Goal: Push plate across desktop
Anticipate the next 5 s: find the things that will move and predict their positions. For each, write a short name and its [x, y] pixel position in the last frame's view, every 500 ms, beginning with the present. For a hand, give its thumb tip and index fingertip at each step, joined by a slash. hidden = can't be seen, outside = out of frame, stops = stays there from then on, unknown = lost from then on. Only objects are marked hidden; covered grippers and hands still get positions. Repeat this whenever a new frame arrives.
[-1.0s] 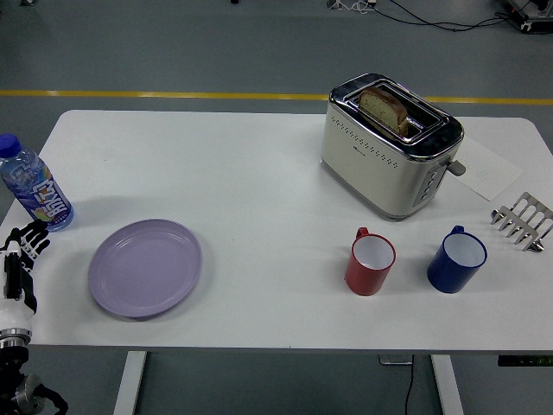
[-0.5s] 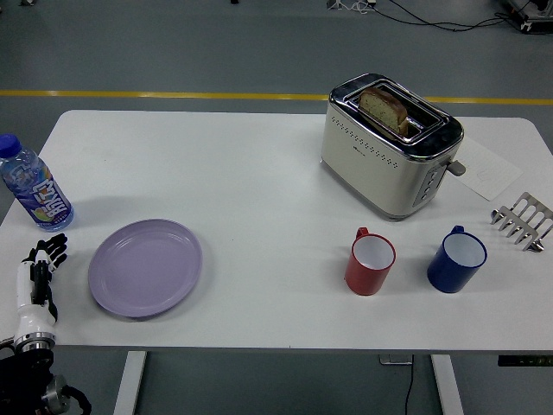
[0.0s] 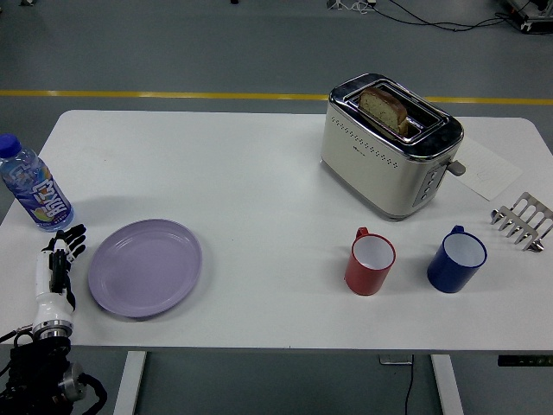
purple plate: [145, 268] [145, 268] [145, 268] [146, 268] [150, 266] [167, 264] [193, 264] [215, 264] [231, 265] [237, 265] [243, 268]
black and white robot hand: [60, 232]/[83, 226] [63, 226]/[86, 220] [65, 228]/[88, 222] [72, 228]/[96, 223] [82, 227]/[105, 222] [105, 225]/[128, 221] [138, 222]/[159, 220] [162, 219]/[184, 219] [182, 217]/[203, 218] [189, 216]/[211, 217] [199, 217]/[219, 219]

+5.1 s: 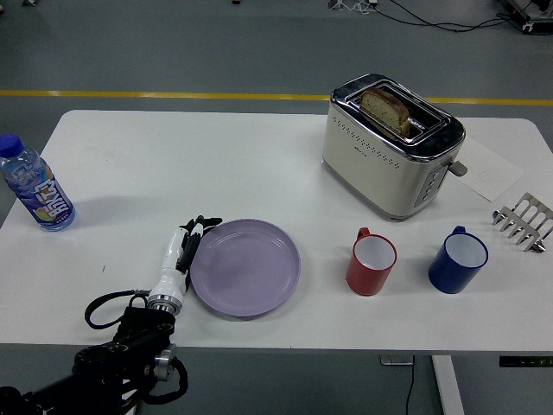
black and white robot hand: [200, 217]/[221, 220] [195, 206]/[216, 208] [176, 166]/[200, 167] [126, 138]/[156, 136] [62, 158]/[94, 156] [40, 192]/[71, 188] [31, 202]/[62, 194] [23, 201]/[55, 192] [19, 203]/[51, 194] [21, 205]/[52, 197] [26, 208]/[58, 199]

